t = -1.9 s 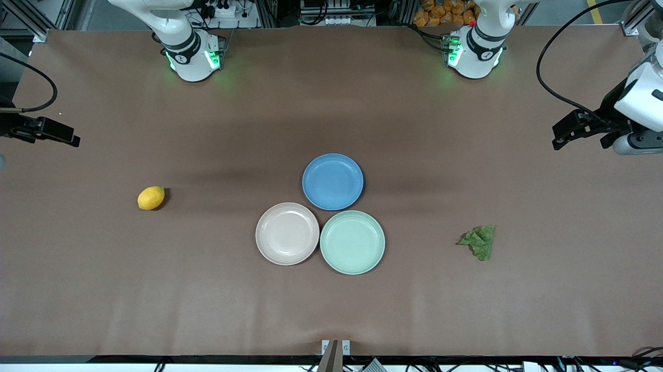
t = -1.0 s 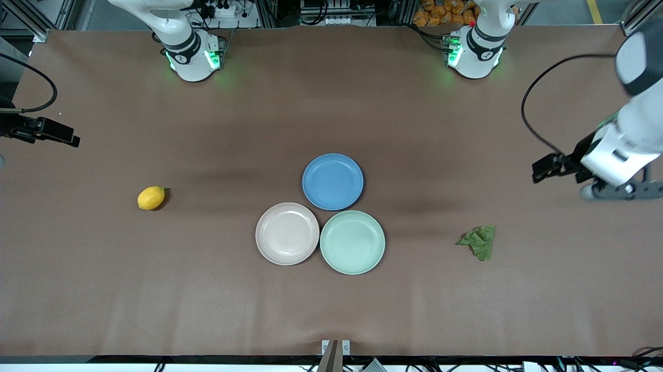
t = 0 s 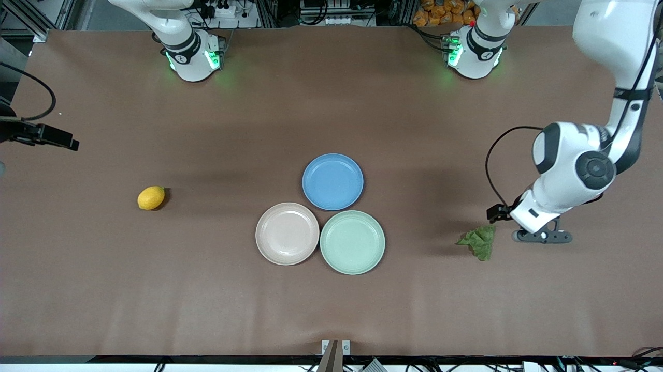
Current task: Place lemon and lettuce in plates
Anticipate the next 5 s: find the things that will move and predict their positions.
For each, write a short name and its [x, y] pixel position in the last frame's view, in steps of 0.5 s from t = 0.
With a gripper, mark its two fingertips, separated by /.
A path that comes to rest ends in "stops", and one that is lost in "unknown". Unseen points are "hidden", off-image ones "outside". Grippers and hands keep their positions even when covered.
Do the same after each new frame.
green lettuce leaf: [479, 242] [479, 242] [479, 242] [479, 244] [477, 248] [454, 247] [401, 241] [369, 237] [358, 234] stops
robot's left gripper: [492, 221]/[523, 223] [477, 236]/[505, 238] [473, 241]/[500, 242] [469, 242]/[491, 244] [476, 246]/[481, 246] [471, 251]/[472, 251] [416, 243]/[417, 243] [362, 227]/[364, 227] [353, 235]/[369, 234] [375, 263]/[408, 262] [436, 248]/[473, 247]
robot's right gripper: [38, 142]/[77, 147] [59, 161]/[94, 166] [79, 175]/[111, 179] [102, 187]/[131, 191] [117, 200]/[144, 204] [126, 205]/[152, 209] [132, 202]/[157, 207] [137, 200]/[161, 205] [139, 200]/[163, 205] [144, 201]/[165, 205] [148, 201]/[164, 204]

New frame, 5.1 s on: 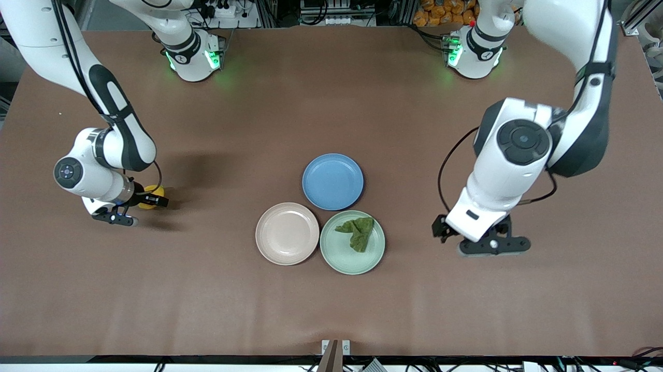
yellow lemon: [151, 197] [149, 201] [171, 205] [212, 208] [245, 213] [270, 223] [280, 236] stops
robot's left gripper: [443, 240]/[481, 238] [476, 215]/[514, 209] [506, 178]/[546, 168] [523, 140]/[567, 136] [531, 129]/[574, 124] [559, 129]/[600, 125] [566, 127]/[607, 124] [557, 128]/[600, 125] stops
robot's right gripper: [147, 201]/[163, 204] [142, 204]/[159, 208] [168, 211]/[186, 213] [209, 213]/[227, 212] [245, 220]/[264, 217] [270, 230]/[288, 226] [271, 236]/[294, 231] [267, 239]/[294, 233] [250, 236]/[278, 231] [218, 235]/[247, 231] [170, 226]/[199, 221]

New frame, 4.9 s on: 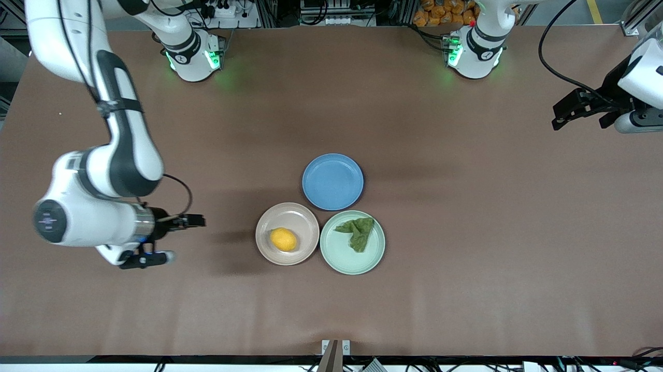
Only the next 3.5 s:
robot's left gripper: [556, 127]/[599, 125] [555, 127]/[598, 125] [555, 127]/[598, 125] [557, 127]/[600, 125] [557, 127]/[601, 125] [560, 126]/[604, 123] [561, 116]/[605, 114] [561, 115]/[606, 113]
robot's right gripper: [176, 227]/[205, 223] [129, 221]/[160, 216] [74, 197]/[109, 194] [38, 160]/[78, 159] [34, 141]/[75, 140] stops

